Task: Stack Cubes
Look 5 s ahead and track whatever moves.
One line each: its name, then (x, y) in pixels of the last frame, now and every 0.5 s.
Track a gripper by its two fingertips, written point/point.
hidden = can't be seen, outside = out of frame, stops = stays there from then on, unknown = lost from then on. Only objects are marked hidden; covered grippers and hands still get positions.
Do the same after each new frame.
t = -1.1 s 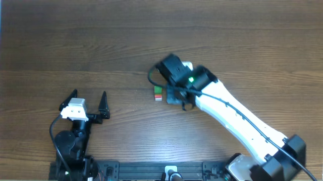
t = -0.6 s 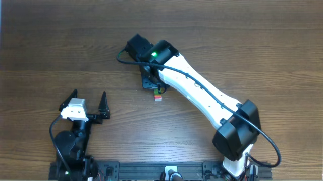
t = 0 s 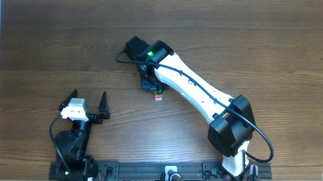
robot's right gripper: (157, 86)/(161, 85) (157, 87)/(161, 87) (156, 86)/(160, 86) (156, 87)/(160, 86) (150, 87)/(164, 86) (143, 83)/(167, 79) (200, 40)/(231, 39) (243, 75)/(276, 80) (226, 89)/(256, 89) (222, 92)/(250, 91) (219, 94)/(247, 92)

